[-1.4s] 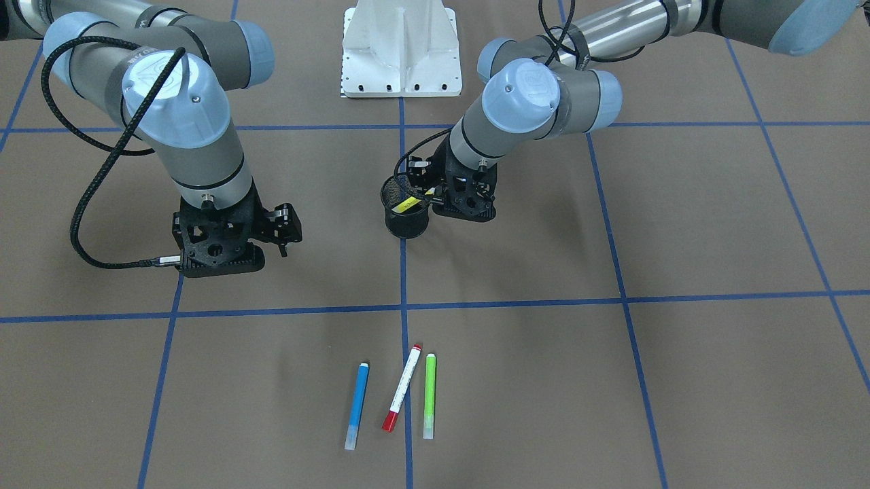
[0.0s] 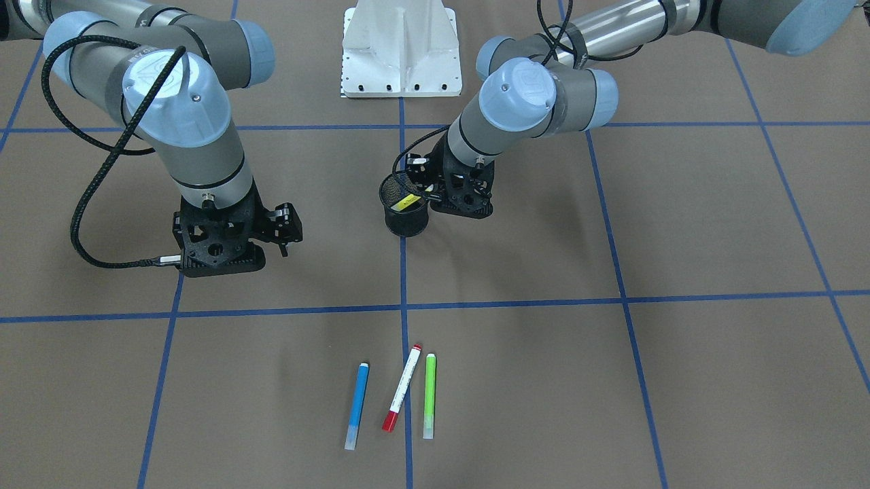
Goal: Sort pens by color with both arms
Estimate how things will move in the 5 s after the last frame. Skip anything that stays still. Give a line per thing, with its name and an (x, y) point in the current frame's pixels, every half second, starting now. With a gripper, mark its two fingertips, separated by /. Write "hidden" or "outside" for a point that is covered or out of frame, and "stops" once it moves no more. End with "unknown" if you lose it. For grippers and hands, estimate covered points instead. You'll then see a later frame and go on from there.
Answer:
yellow marker pen: (415, 197) (415, 190) (416, 183) (428, 203) (444, 233) (467, 298) (484, 373) (481, 397) (468, 393) stops
robot's left gripper: (431, 192)/(420, 190) (427, 188)/(418, 185) (423, 178)/(413, 176) (434, 178)/(424, 176) (465, 200)/(454, 198) (483, 273)/(473, 272) (508, 358)/(498, 359) (494, 370)/(484, 370) (486, 367)/(469, 369) (499, 357)/(448, 359) (529, 330)/(473, 328)
robot's right gripper: (283, 252)/(221, 258) (283, 252)/(221, 258) (283, 251)/(221, 258) (283, 252)/(221, 258) (283, 252)/(221, 259) (284, 251)/(222, 258) (284, 251)/(222, 258) (284, 252)/(222, 259) (283, 252)/(221, 259) (282, 253)/(220, 260) (266, 259)/(202, 266)

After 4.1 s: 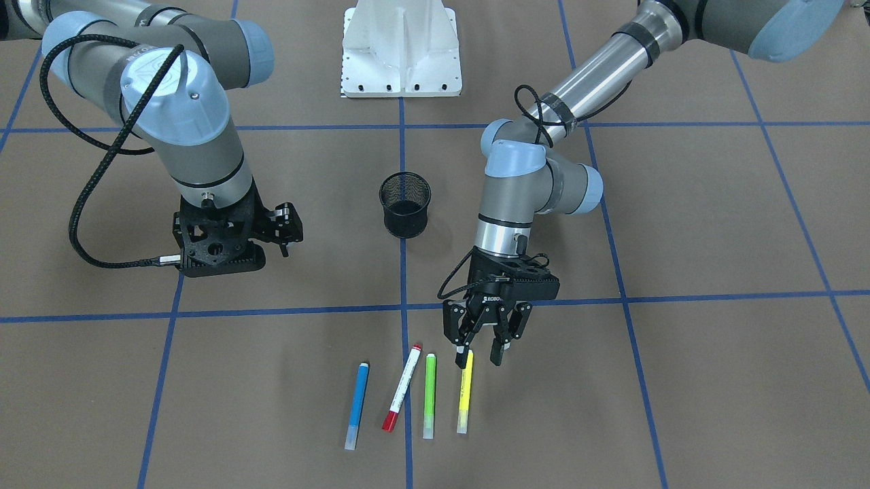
robot's left gripper: (490, 366)/(465, 368) (498, 356)/(446, 356) (544, 319)/(486, 316) (676, 266)/(609, 257) outside/(807, 240) outside outside outside outside stops
robot's right gripper: (283, 252)/(221, 259) (281, 253)/(219, 260) (255, 260)/(191, 268) (138, 250)/(70, 264) outside outside outside outside outside stops

